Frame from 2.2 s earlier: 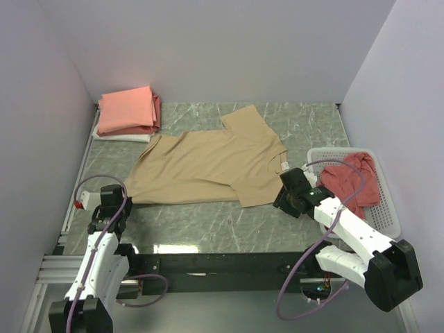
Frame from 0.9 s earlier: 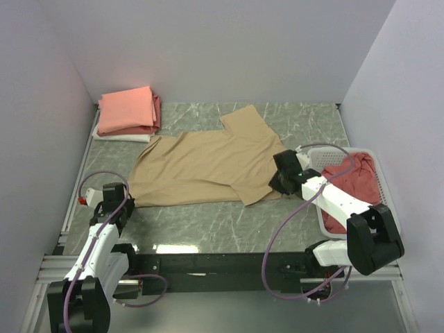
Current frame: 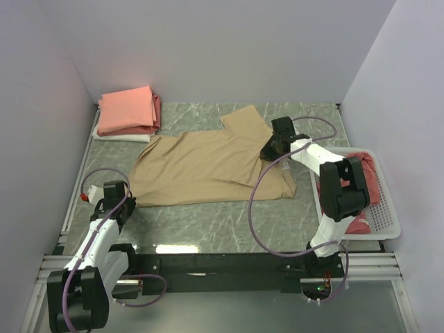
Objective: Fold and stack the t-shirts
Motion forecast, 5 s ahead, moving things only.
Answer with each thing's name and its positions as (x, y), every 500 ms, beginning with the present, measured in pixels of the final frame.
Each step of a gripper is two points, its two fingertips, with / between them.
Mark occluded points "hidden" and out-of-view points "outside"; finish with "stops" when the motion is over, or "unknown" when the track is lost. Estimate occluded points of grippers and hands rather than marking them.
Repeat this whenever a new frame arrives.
robot's right gripper: (261, 157)/(261, 157) (252, 144)/(261, 151) (252, 176)/(263, 183) (244, 174)/(255, 180) (248, 173)/(259, 179) (252, 174)/(263, 180) (247, 176)/(258, 181) (247, 176)/(258, 181) (244, 174)/(255, 179) (234, 158)/(244, 164) (233, 151)/(243, 156)

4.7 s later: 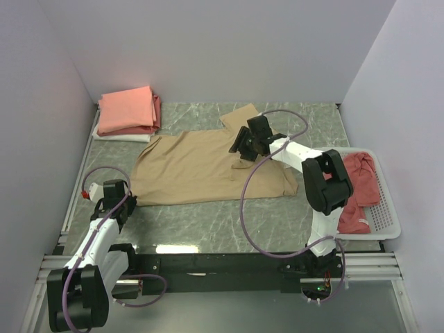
robot's right gripper: (230, 151)/(240, 157) (245, 161)/(252, 165) (253, 171)/(253, 171) (248, 162)/(249, 162) (240, 152)/(250, 155) (280, 179)/(288, 183) (285, 190)/(293, 195) (285, 189)/(294, 194) (289, 188)/(298, 193) (277, 197)/(286, 202) (274, 191)/(282, 197)

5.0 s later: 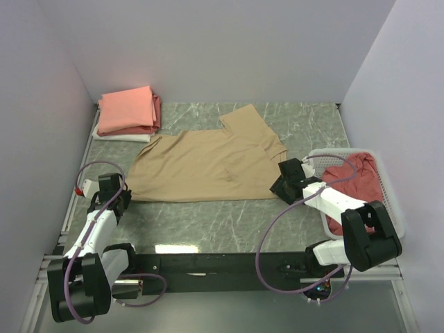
tan t-shirt: (214, 161) (214, 161) (217, 168) (218, 179) stops
robot's left gripper: (126, 197)/(126, 197) (126, 198)/(126, 198) (128, 198)/(128, 198) (126, 207)/(131, 192) (128, 159)/(136, 148) (141, 138)/(149, 133) (145, 138)/(152, 135) (146, 140)/(153, 137) (150, 139)/(153, 137) stops
robot's right gripper: (274, 191)/(282, 197) (278, 193)/(278, 193) (290, 193)/(290, 193) (285, 199)/(296, 207) (270, 154)/(285, 162) (256, 136)/(269, 142) (256, 136)/(269, 141) (257, 135)/(270, 140) (259, 136)/(271, 142) (260, 137)/(272, 142) (271, 136)/(283, 142)

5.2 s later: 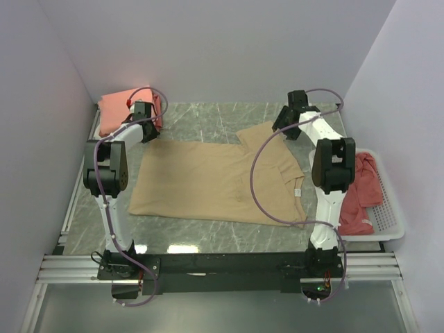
robot's left gripper: (152, 138)/(152, 138) (154, 136)/(154, 136) (153, 138)/(153, 138) (148, 133)/(148, 133) (144, 125)/(144, 125) (140, 132)/(140, 132) (132, 140)/(132, 140) (131, 143)/(131, 143) (131, 147)/(131, 147) (129, 158)/(130, 155) (124, 157)/(128, 149)
robot's right gripper: (275, 132)/(286, 138) (275, 135)/(283, 139) (276, 139)/(277, 139) (275, 136)/(275, 136) (276, 122)/(276, 122) (281, 133)/(281, 133) (284, 152)/(284, 152) (284, 165)/(284, 165) (284, 172)/(284, 172) (283, 182)/(283, 182) (280, 182)/(286, 186)

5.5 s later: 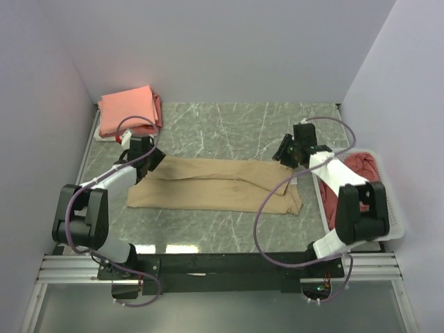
robot's left gripper: (158, 160)/(164, 154) (200, 159)/(206, 156) (220, 170)/(226, 168) (222, 172)/(228, 170) (225, 174)/(230, 172) (224, 175)/(229, 174) (224, 175)/(230, 173) (229, 181)/(236, 181) (234, 186)/(241, 187) (236, 187)/(242, 188) (239, 187)/(240, 187)
robot's right gripper: (273, 158)/(280, 162) (262, 153)/(269, 156) (247, 158)/(255, 160) (253, 161)/(254, 162) (253, 159)/(253, 159) (244, 179)/(244, 179) (237, 179)/(245, 181) (268, 165)/(277, 169) (267, 167)/(275, 170) (267, 168)/(272, 170) (270, 172)/(270, 172)

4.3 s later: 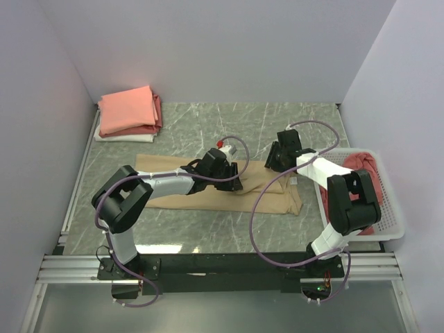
robot's left gripper: (235, 187)/(242, 188) (238, 187)/(240, 187) (240, 185)/(240, 185) (236, 183)/(237, 183) (241, 181)/(243, 182) (239, 188)/(242, 189) (232, 185)/(240, 187) (195, 179)/(200, 178) (189, 192)/(193, 191) (207, 203)/(211, 202) (242, 198)/(248, 197)
robot's right gripper: (266, 166)/(274, 168) (269, 170)/(269, 170) (275, 173)/(275, 173) (279, 191)/(279, 191) (280, 199)/(280, 199) (283, 205)/(283, 205) (280, 202)/(286, 206) (267, 188)/(274, 192) (255, 192)/(263, 195) (247, 157)/(253, 159) (236, 139)/(246, 140)

